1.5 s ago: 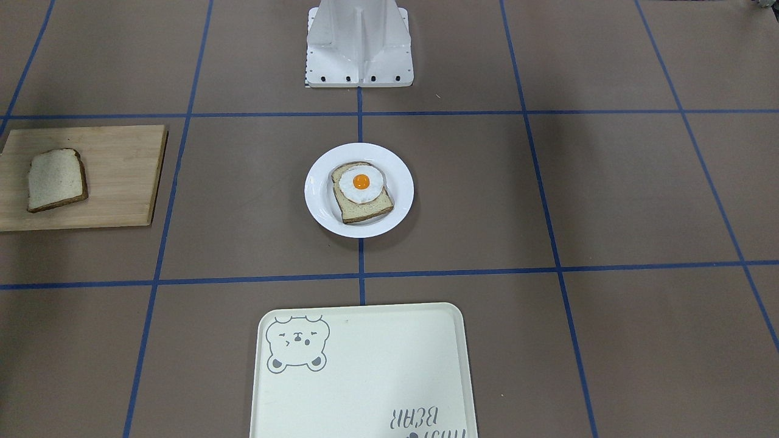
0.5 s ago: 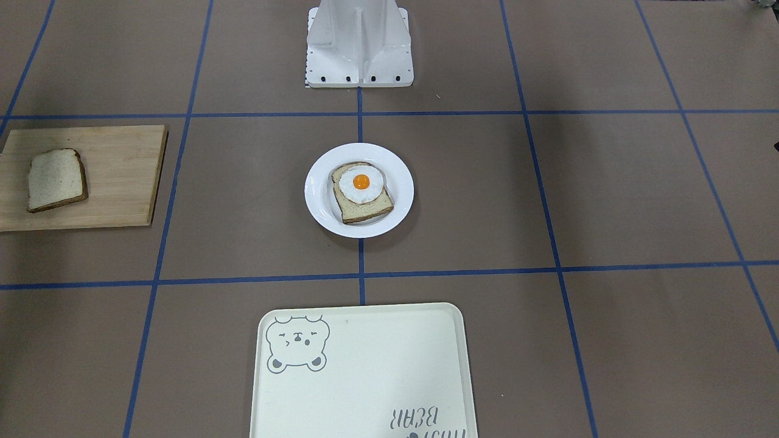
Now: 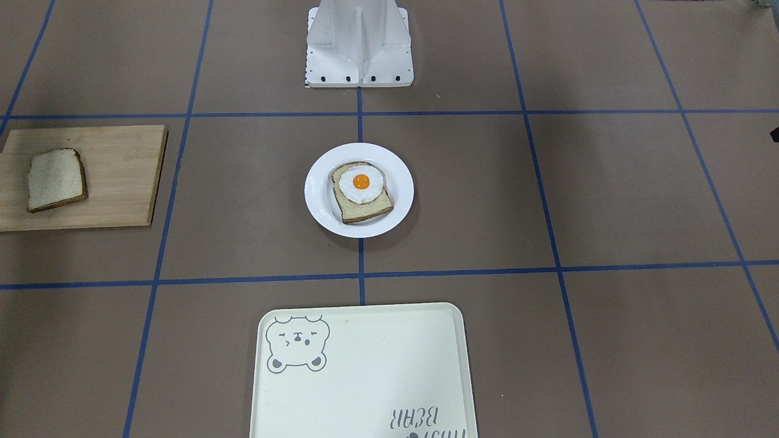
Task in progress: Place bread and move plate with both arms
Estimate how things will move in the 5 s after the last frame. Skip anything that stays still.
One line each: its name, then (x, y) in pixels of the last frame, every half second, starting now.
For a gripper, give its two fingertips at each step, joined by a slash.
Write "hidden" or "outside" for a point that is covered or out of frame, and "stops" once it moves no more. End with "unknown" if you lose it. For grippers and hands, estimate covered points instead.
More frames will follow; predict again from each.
plain bread slice: (57, 179) (57, 179) (57, 179) (57, 179) (57, 179) (57, 179) (59, 179) (60, 180) (89, 180) (135, 181) (223, 173)
robot's left gripper: outside/(772, 140) outside/(771, 120) outside/(771, 122) outside/(774, 132) stops
robot's right gripper: outside outside outside (21, 192)/outside (47, 189)/(15, 199) (46, 191)/(17, 200) (42, 196)/(26, 201) (37, 198)/(34, 199) (44, 191)/(42, 192) (84, 192)/(83, 192) (234, 180)/(232, 180)

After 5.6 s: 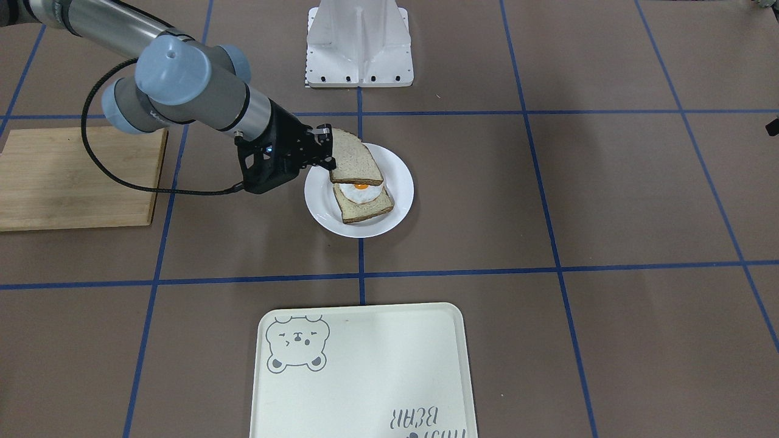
plain bread slice: (354, 158) (362, 170) (366, 179) (363, 182) stops
robot's left gripper: outside/(768, 133) outside/(768, 133) outside/(768, 133) outside/(768, 134) outside/(768, 133) outside/(759, 135) (697, 154)/(666, 148) (544, 171)/(512, 169) (453, 162)/(427, 161) (424, 158)/(403, 155) (417, 164)/(396, 162)
robot's right gripper: (333, 167)/(332, 168) (341, 182)/(340, 182) (353, 190)/(352, 191) (347, 195)/(346, 196) (343, 198)/(340, 199) (348, 196)/(321, 207) (261, 228)/(221, 240) (152, 255)/(106, 269) (101, 259)/(52, 273) (97, 259)/(47, 273) (96, 257)/(46, 271)

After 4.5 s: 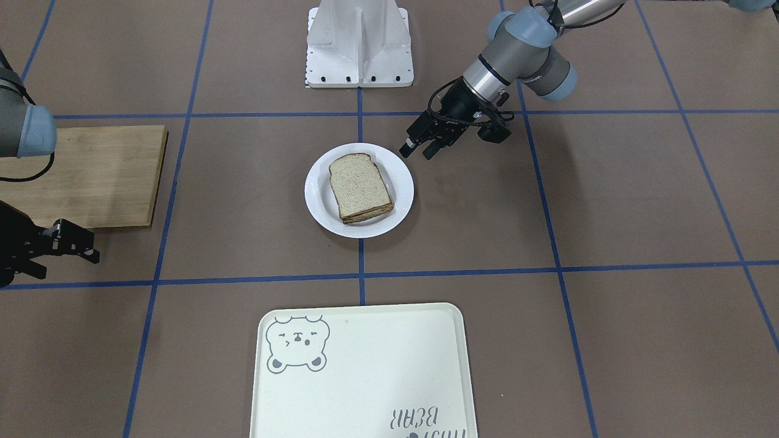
plain bread slice: (360, 186) (360, 186) (360, 186) (360, 186) (358, 186) (354, 186) (352, 199) (352, 249) (352, 300) (352, 342) (355, 360)
white round plate: (359, 190) (359, 190) (359, 190) (359, 190) (357, 190) (355, 190) (354, 202) (357, 252) (360, 303) (363, 344) (366, 359)
bread slice with fried egg: (362, 192) (362, 192) (362, 192) (362, 192) (360, 193) (357, 193) (356, 206) (359, 255) (363, 304) (366, 346) (368, 361)
robot's left gripper: (424, 158)/(403, 155) (416, 164)/(396, 162) (412, 167)/(394, 164) (401, 170)/(385, 167) (396, 171)/(384, 169) (391, 172)/(385, 171) (385, 166)/(383, 166) (385, 168)/(385, 167) (395, 233)/(394, 233) (397, 306)/(396, 306) (398, 325)/(398, 326)

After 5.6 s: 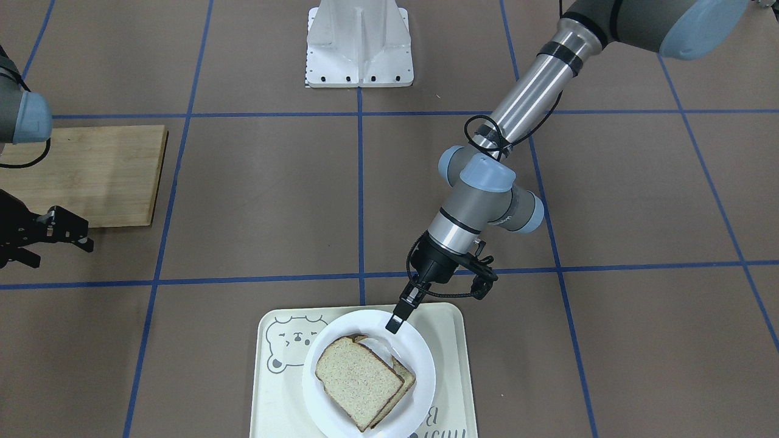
robot's left gripper: (391, 329)/(391, 330) (403, 287)/(397, 294) (428, 248)/(423, 252) (505, 253)/(490, 251) (659, 298)/(621, 301) (776, 289)/(718, 291) outside/(759, 209) outside/(763, 178) outside/(760, 177) outside/(754, 177) outside/(754, 177)
robot's right gripper: (91, 248)/(41, 262) (92, 249)/(42, 263) (73, 251)/(22, 265) (3, 252)/outside outside outside outside outside outside stops

